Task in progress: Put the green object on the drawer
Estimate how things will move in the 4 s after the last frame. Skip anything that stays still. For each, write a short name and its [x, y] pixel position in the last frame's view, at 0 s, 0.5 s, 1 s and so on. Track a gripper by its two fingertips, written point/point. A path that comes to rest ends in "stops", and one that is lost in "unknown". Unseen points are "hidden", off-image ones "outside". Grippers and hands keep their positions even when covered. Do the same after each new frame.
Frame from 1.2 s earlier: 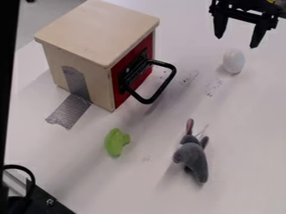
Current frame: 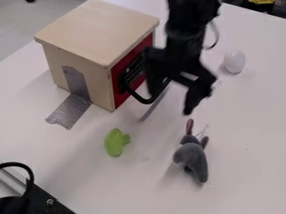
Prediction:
green toy broccoli: [116, 143] [116, 143] [116, 143] [119, 143] [123, 142] [139, 111] [140, 57] [112, 13] [101, 27]
black robot gripper: [153, 96]/[186, 114] [95, 129]/[128, 145] [92, 144]/[126, 159] [100, 147]/[134, 161] [108, 146]/[135, 157] [125, 119]/[148, 127] [127, 67]/[151, 73] [100, 25]/[124, 27] [88, 37]/[112, 38]

